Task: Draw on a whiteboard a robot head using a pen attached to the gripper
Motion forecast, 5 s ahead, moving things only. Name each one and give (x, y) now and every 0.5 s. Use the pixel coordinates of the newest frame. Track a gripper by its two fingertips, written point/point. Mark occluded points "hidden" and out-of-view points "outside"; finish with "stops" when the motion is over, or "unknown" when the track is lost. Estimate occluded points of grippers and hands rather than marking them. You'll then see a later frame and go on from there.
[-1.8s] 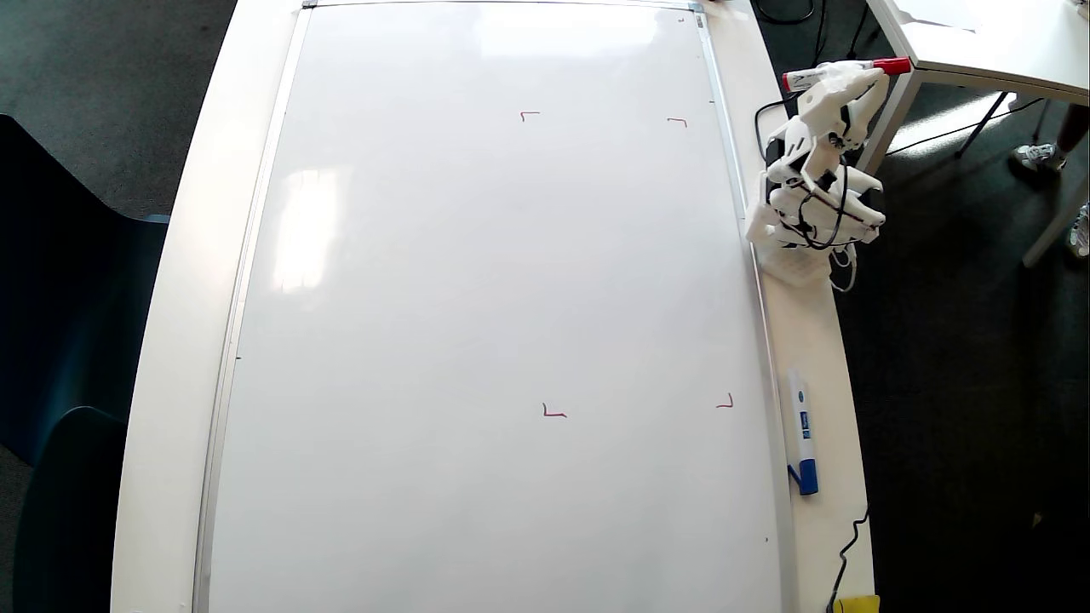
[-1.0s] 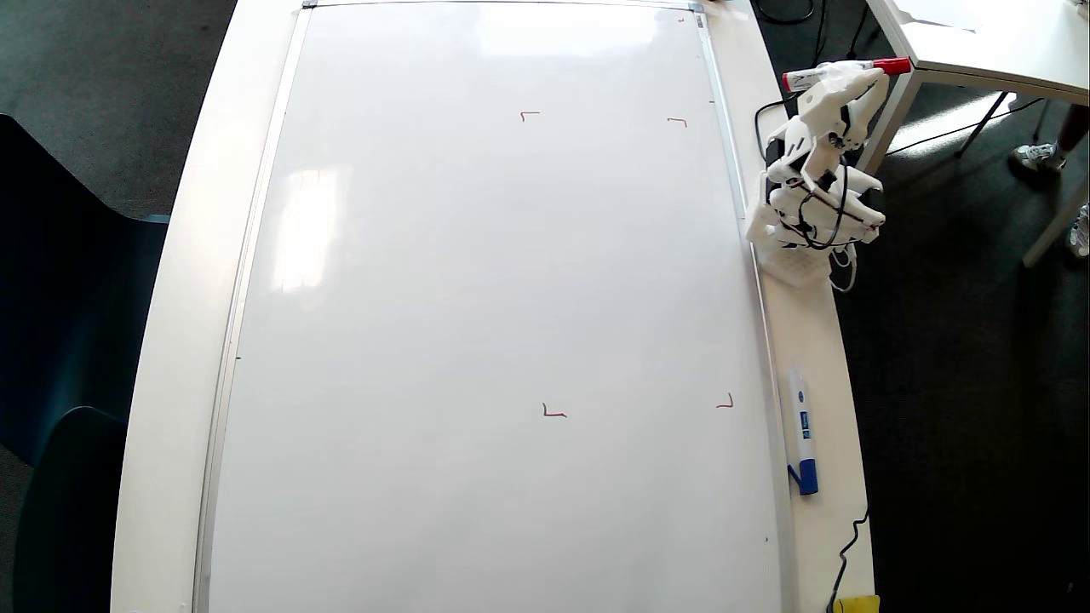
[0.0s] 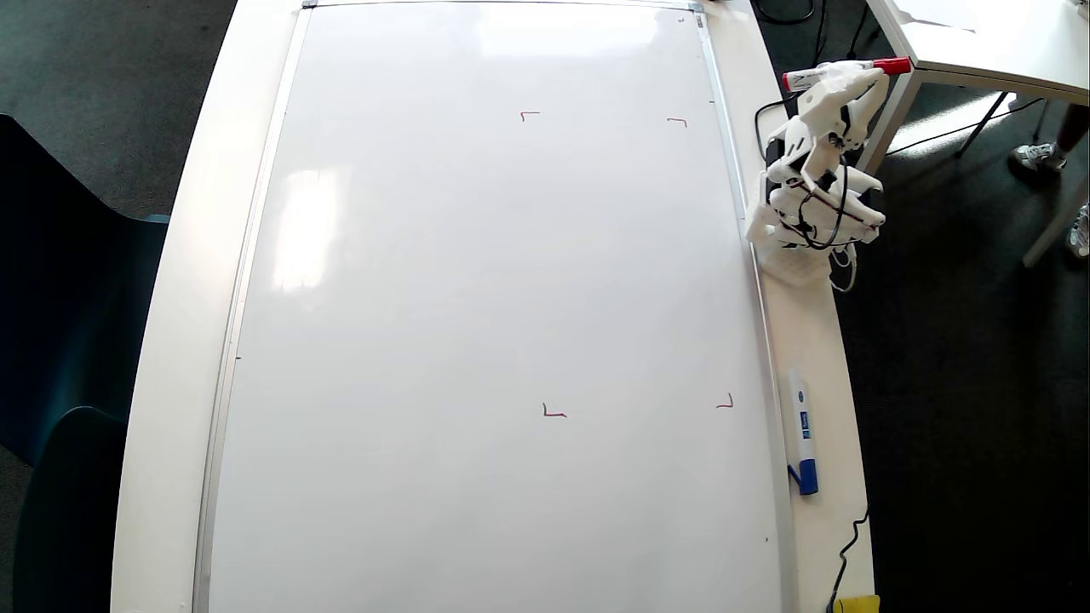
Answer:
red whiteboard marker: (846, 73) (846, 73) (844, 73) (840, 62) (751, 13) (653, 58) (606, 159) (592, 221) (592, 246) (593, 258) (594, 266)
gripper: (880, 70)/(880, 70) (880, 70)/(880, 70) (880, 70)/(880, 70) (881, 62)/(881, 62) outside (617, 16)/(617, 16) (542, 201)/(542, 201) (548, 263)/(548, 263) (544, 285)/(544, 285) (551, 305)/(551, 305) (552, 308)/(552, 308)

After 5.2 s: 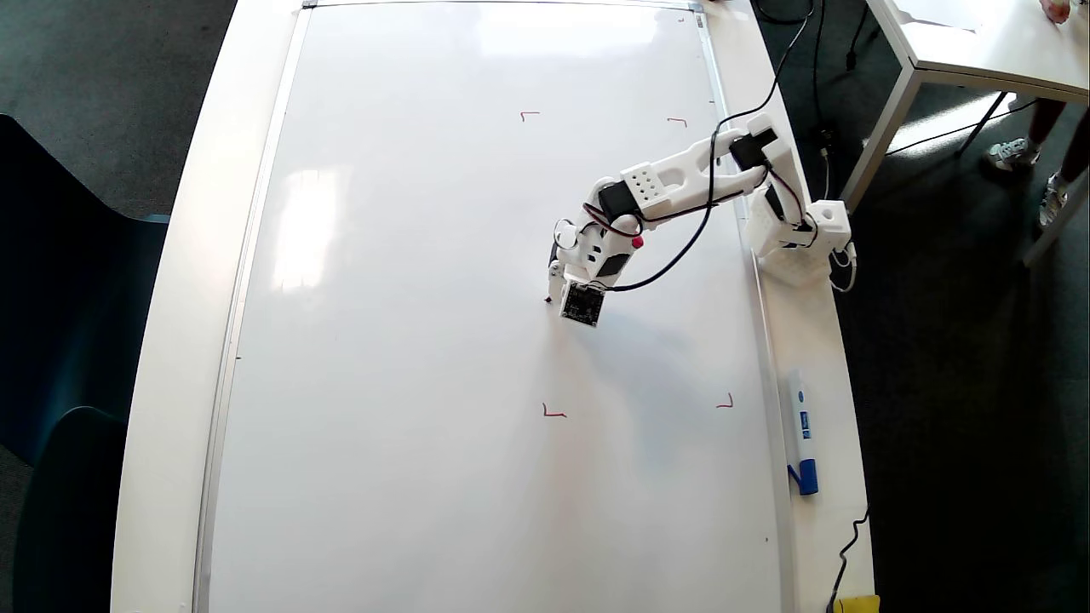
red whiteboard marker: (594, 269) (627, 266) (664, 259) (695, 250) (693, 228) (687, 197) (681, 167) (675, 136) (662, 121) (632, 115) (592, 120)
gripper: (560, 309)/(560, 309) (593, 307)/(593, 307) (630, 302)/(630, 302) (660, 298)/(660, 298) (657, 275)/(657, 275) (647, 235)/(647, 235) (653, 197)/(653, 197) (644, 169)/(644, 169) (638, 150)/(638, 150) (598, 143)/(598, 143) (557, 146)/(557, 146)

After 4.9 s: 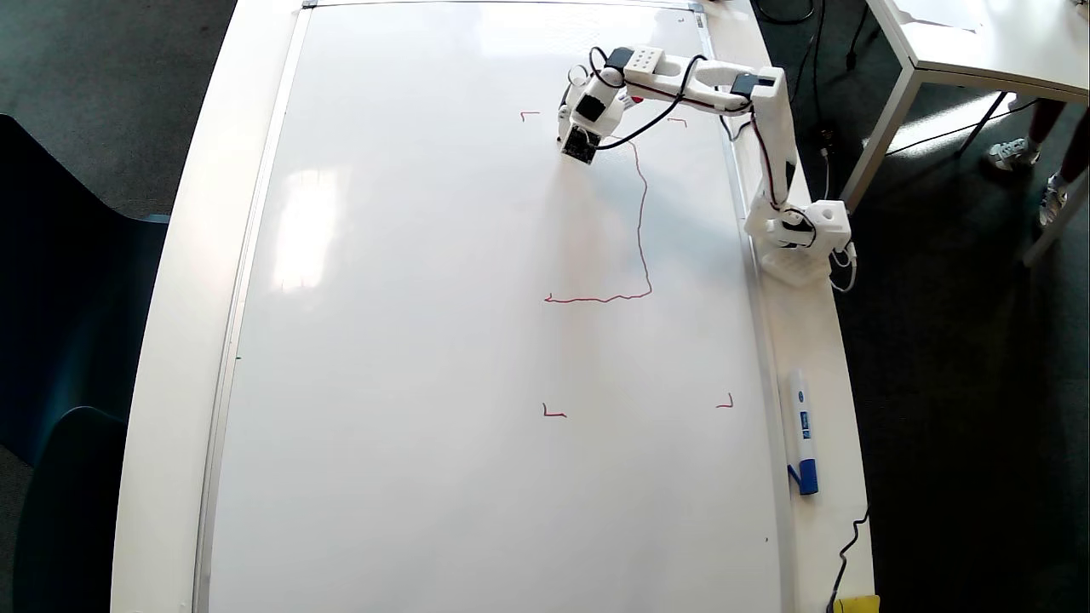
red whiteboard marker: (598, 118) (568, 128) (551, 147) (545, 171) (545, 198) (555, 226) (565, 254) (584, 259) (589, 259) (594, 213) (599, 218)
gripper: (565, 147)/(565, 147) (527, 154)/(527, 154) (512, 176)/(512, 176) (505, 203)/(505, 203) (513, 239)/(513, 239) (519, 274)/(519, 274) (535, 299)/(535, 299) (557, 303)/(557, 303) (560, 303)/(560, 303) (557, 260)/(557, 260) (568, 263)/(568, 263)

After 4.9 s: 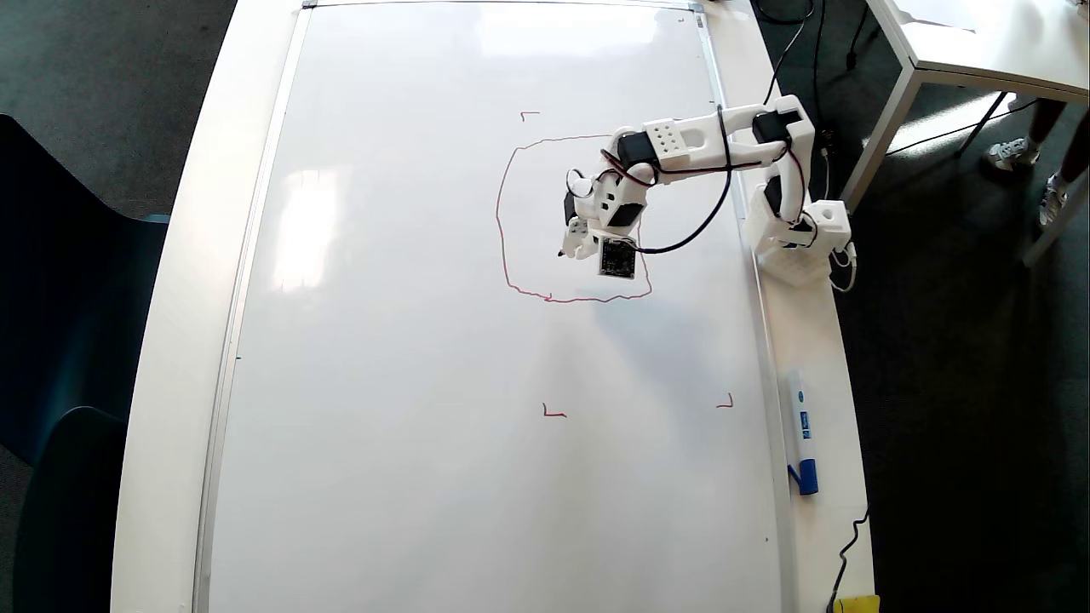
red whiteboard marker: (599, 216) (598, 226) (591, 233) (581, 235) (576, 214) (586, 203) (602, 211) (606, 225) (606, 232) (603, 218) (598, 191)
gripper: (564, 261)/(564, 261) (563, 269)/(563, 269) (557, 273)/(557, 273) (546, 274)/(546, 274) (536, 255)/(536, 255) (549, 243)/(549, 243) (577, 250)/(577, 250) (576, 273)/(576, 273) (573, 274)/(573, 274) (567, 269)/(567, 269) (553, 205)/(553, 205)

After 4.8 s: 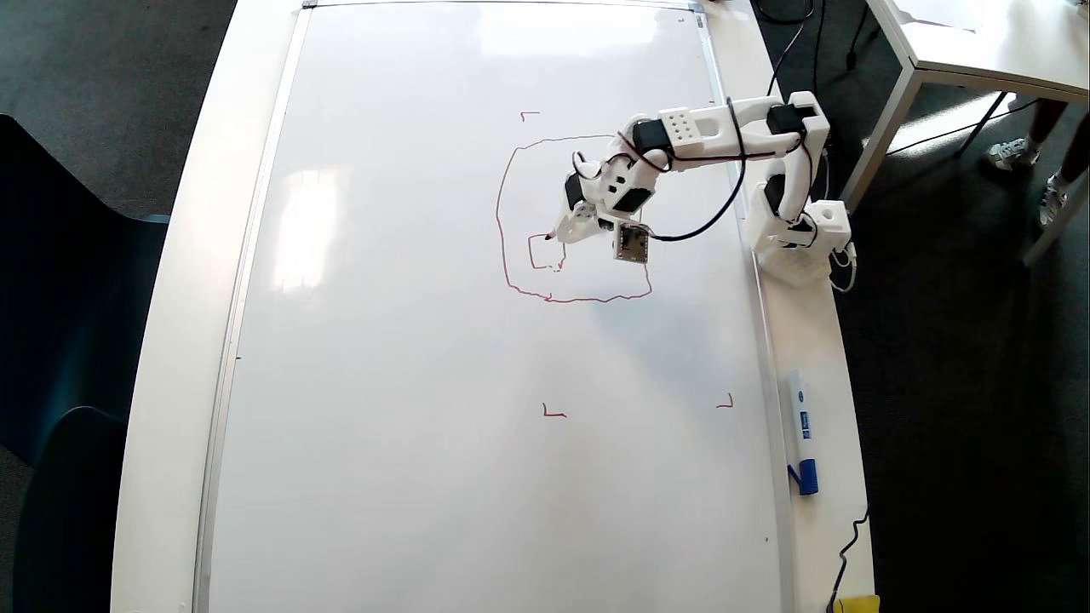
red whiteboard marker: (598, 198) (599, 182) (600, 166) (597, 158) (590, 162) (594, 162) (588, 162) (579, 162) (577, 157) (582, 145) (590, 142)
gripper: (555, 245)/(555, 245) (573, 192)/(573, 192) (563, 183)/(563, 183) (558, 188)/(558, 188) (550, 193)/(550, 193) (563, 198)/(563, 198) (551, 196)/(551, 196) (538, 195)/(538, 195) (539, 187)/(539, 187) (543, 170)/(543, 170) (550, 167)/(550, 167)

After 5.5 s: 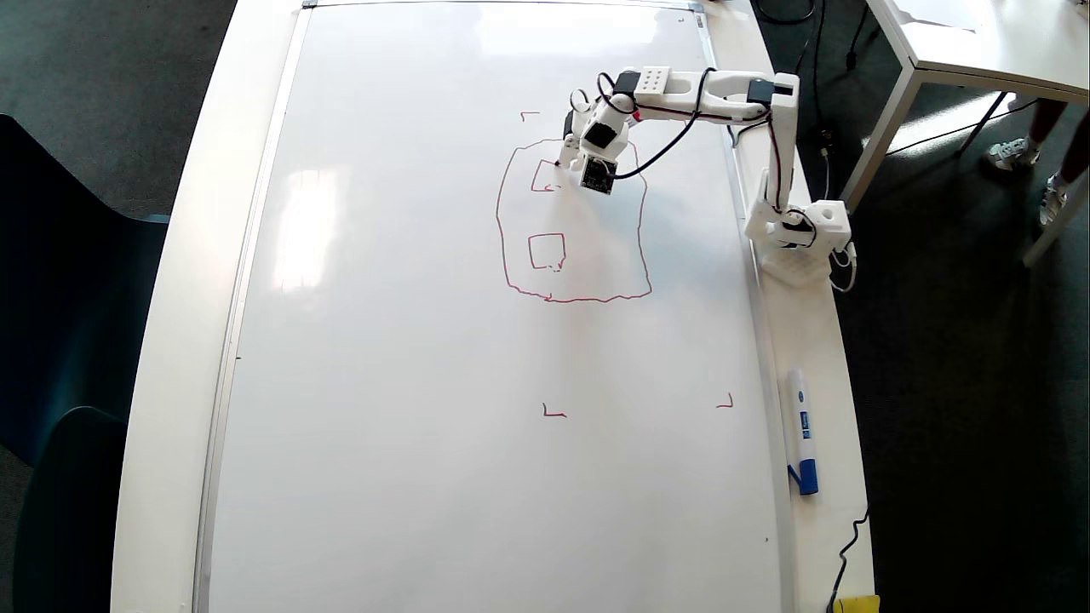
red whiteboard marker: (598, 140) (598, 146) (598, 153) (599, 156) (609, 151) (635, 178) (636, 184) (634, 188) (618, 183) (605, 177) (606, 167)
gripper: (567, 172)/(567, 172) (566, 186)/(566, 186) (565, 195)/(565, 195) (564, 195)/(564, 195) (577, 194)/(577, 194) (604, 218)/(604, 218) (607, 226)/(607, 226) (606, 229)/(606, 229) (582, 228)/(582, 228) (575, 212)/(575, 212) (579, 204)/(579, 204)

